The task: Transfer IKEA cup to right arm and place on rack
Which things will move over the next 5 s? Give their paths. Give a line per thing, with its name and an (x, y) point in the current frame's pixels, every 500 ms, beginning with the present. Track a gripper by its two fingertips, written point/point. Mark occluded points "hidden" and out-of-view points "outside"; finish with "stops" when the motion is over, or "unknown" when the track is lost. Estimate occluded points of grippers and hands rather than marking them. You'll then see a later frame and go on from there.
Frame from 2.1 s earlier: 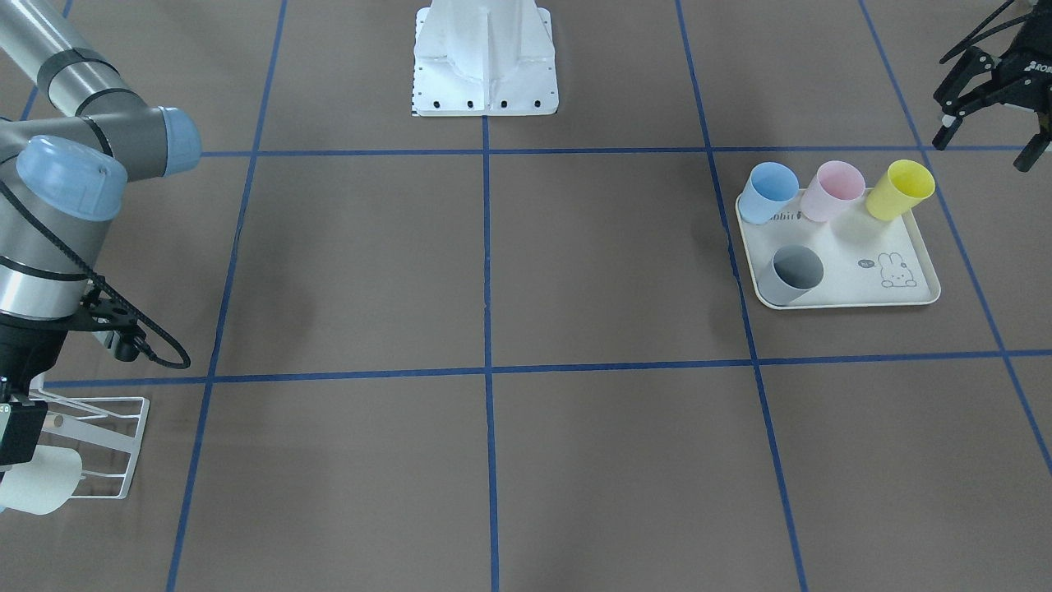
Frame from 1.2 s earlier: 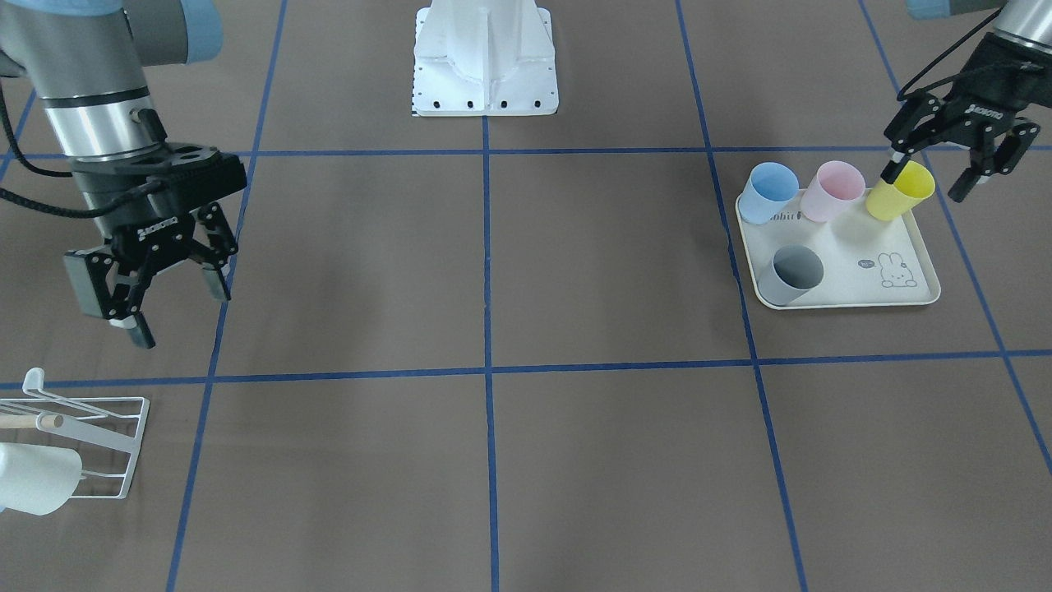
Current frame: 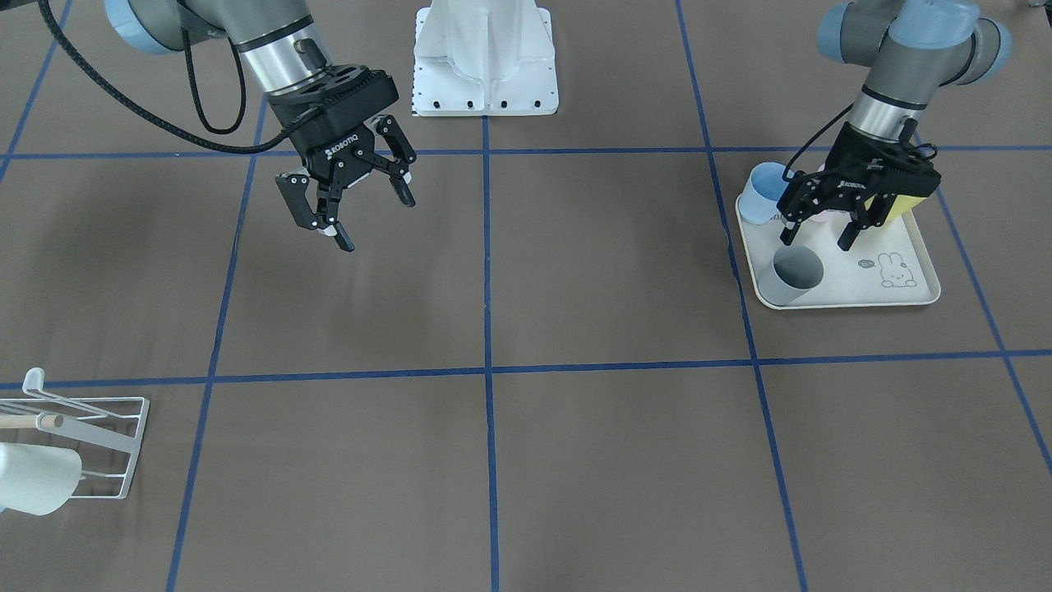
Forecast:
grey cup: (791, 275) (791, 275) (787, 273) (800, 265) (809, 249) (753, 178) (716, 136) (652, 113) (586, 92) (552, 90) (528, 90)
robot's left gripper: (840, 248)/(786, 242) (848, 262)/(802, 260) (824, 270)/(814, 270) (821, 264)/(820, 264) (851, 246)/(850, 245) (796, 184)/(795, 183) (757, 141)/(756, 141) (710, 131)/(709, 130) (628, 110)/(627, 110) (580, 99)/(579, 98) (568, 110)/(568, 109)
robot's right gripper: (406, 208)/(351, 248) (408, 207)/(353, 248) (408, 209)/(353, 249) (409, 210)/(354, 250) (440, 202)/(392, 244) (478, 184)/(438, 231) (494, 162)/(460, 210) (510, 139)/(484, 188) (514, 114)/(493, 165) (514, 105)/(494, 157) (514, 96)/(494, 149)

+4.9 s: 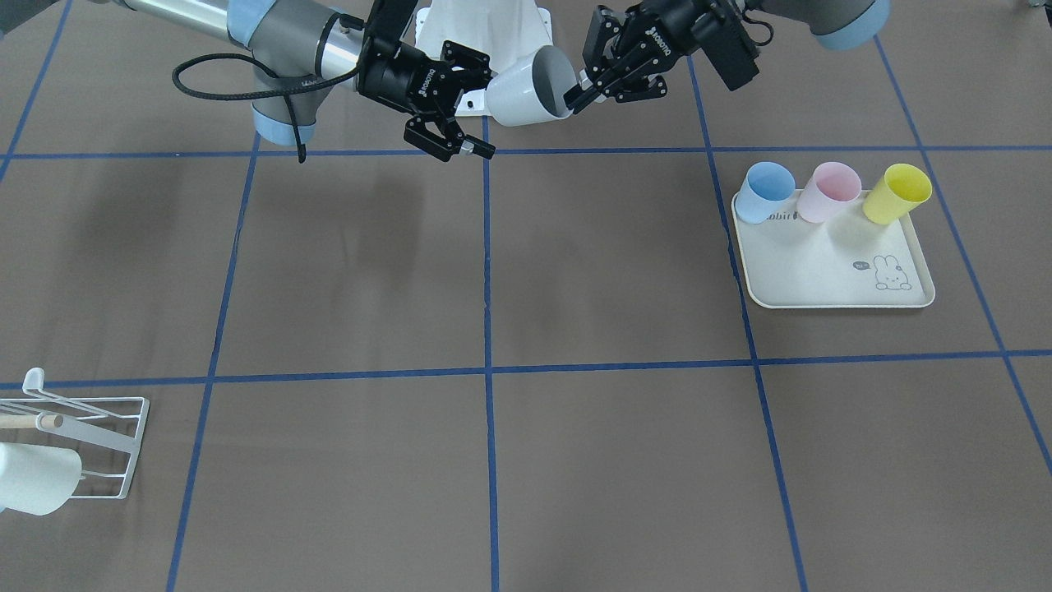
grey cup: (529, 89) (524, 94) (519, 98) (514, 104) (511, 111) (508, 119) (468, 163) (381, 253) (174, 321) hidden hidden
robot's left gripper: (570, 107)/(569, 106) (561, 116)/(560, 115) (555, 120)/(554, 119) (553, 120)/(552, 119) (553, 119)/(551, 117) (591, 136)/(551, 101) (671, 145)/(614, 112) (825, 154)/(759, 126) (994, 169)/(917, 143) (1029, 171)/(951, 143) (1029, 171)/(951, 143)
robot's right gripper: (514, 99)/(494, 151) (514, 94)/(494, 147) (514, 93)/(494, 146) (516, 96)/(498, 144) (519, 102)/(506, 139) (513, 113)/(499, 150) (480, 188)/(457, 222) (388, 250)/(359, 279) (185, 307)/(154, 338) outside outside

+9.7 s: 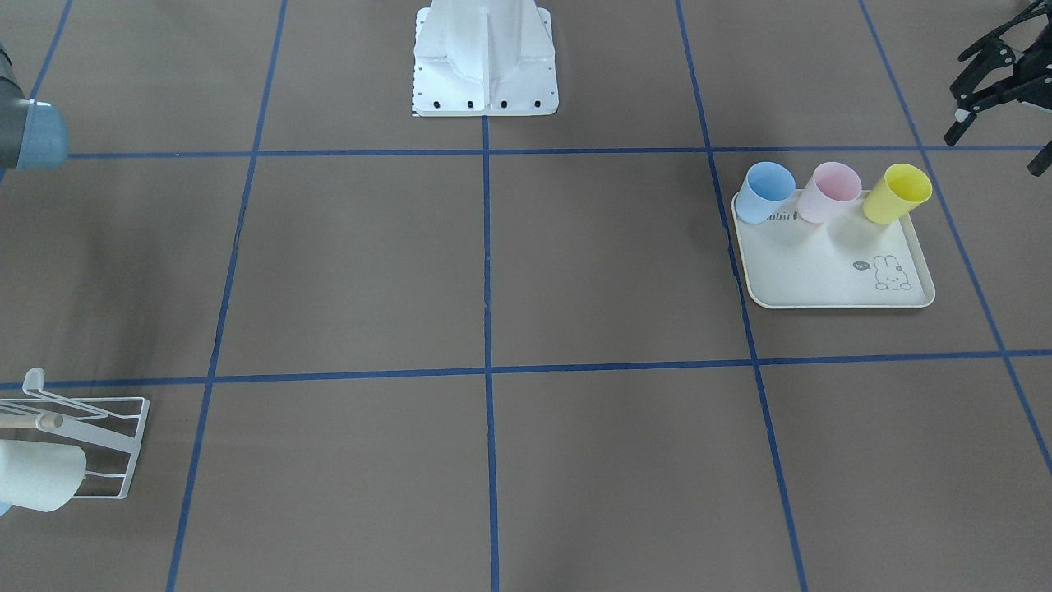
yellow cup: (896, 192) (896, 192) (896, 192) (896, 192) (896, 192) (896, 192) (894, 192) (894, 190) (925, 175) (947, 156) (887, 103)
robot's left gripper: (1030, 172)/(952, 145) (1037, 173)/(960, 148) outside/(994, 165) outside/(997, 182) (1011, 197)/(950, 182) (974, 200)/(919, 181) (944, 199)/(904, 185) (920, 195)/(918, 194) (958, 197)/(957, 197) (989, 155)/(987, 155) (954, 102)/(953, 101)
robot's right gripper: outside (3, 328)/outside (79, 262)/outside (126, 222)/(48, 270) (170, 206)/(100, 255) (177, 204)/(109, 253) (178, 204)/(110, 253) (180, 203)/(113, 252) (202, 196)/(137, 249) (305, 165)/(256, 226) (444, 136)/(409, 195)

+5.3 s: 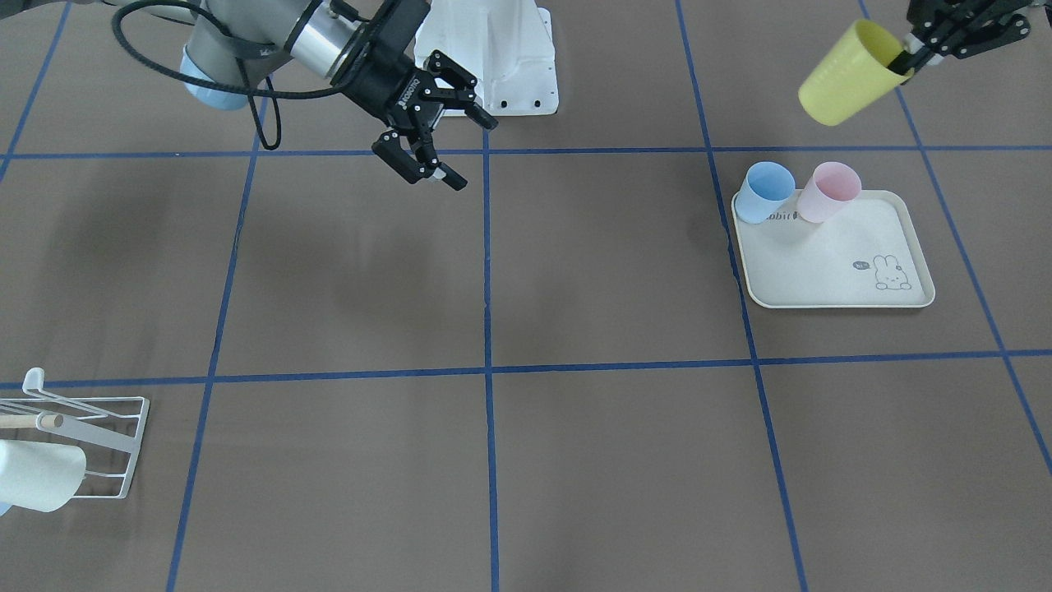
yellow cup: (853, 74) (723, 46) (629, 32) (596, 47) (567, 58) (550, 67) (542, 85) (539, 90) (538, 92) (540, 91) (526, 123)
robot's left gripper: (896, 80)/(894, 79) (744, 57)/(743, 56) (666, 45)/(665, 43) (635, 69)/(633, 68) (598, 79)/(597, 78) (584, 86)/(583, 84) (576, 103)/(575, 102) (571, 111)/(570, 110) (570, 111)/(569, 110) (575, 116)/(566, 108) (626, 141)/(577, 97)
robot's right gripper: (490, 131)/(461, 186) (527, 109)/(505, 158) (533, 101)/(512, 152) (535, 97)/(514, 148) (540, 91)/(520, 143) (541, 89)/(522, 140) (542, 85)/(523, 137) (543, 83)/(524, 135) (545, 87)/(527, 133) (545, 94)/(531, 132) (541, 103)/(526, 140)

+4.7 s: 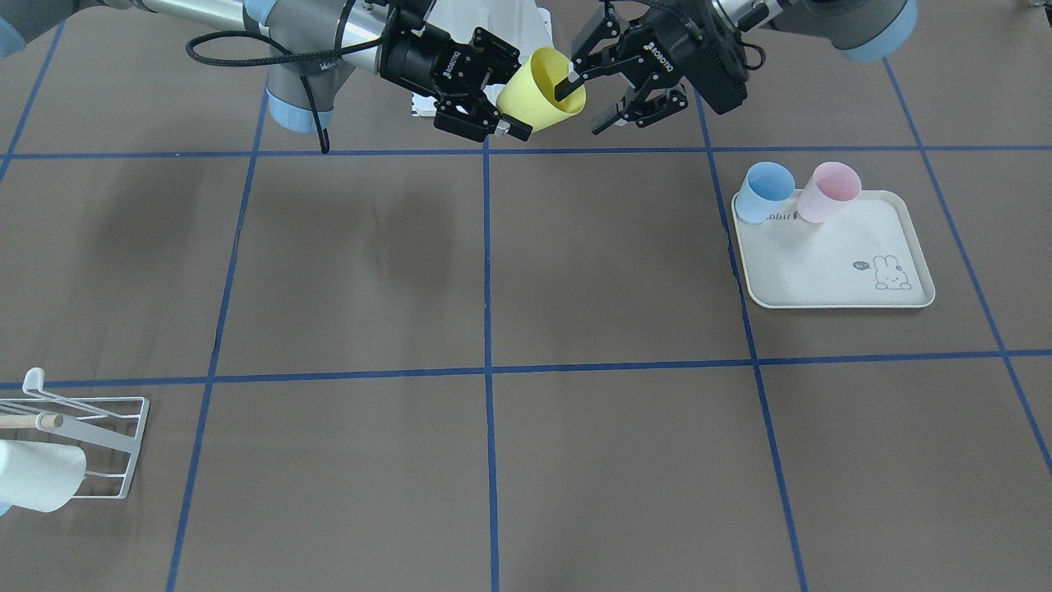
yellow cup: (541, 90) (514, 150) (462, 222) (264, 292) (62, 349) hidden hidden hidden hidden hidden hidden
robot's left gripper: (590, 126)/(560, 98) (673, 162)/(623, 121) (874, 209)/(815, 177) (1027, 195)/(956, 170) (1041, 187)/(969, 162) stops
robot's right gripper: (545, 95)/(530, 132) (529, 129)/(512, 166) (466, 221)/(442, 253) (278, 300)/(246, 327) (24, 345)/(8, 365) outside outside outside outside outside outside

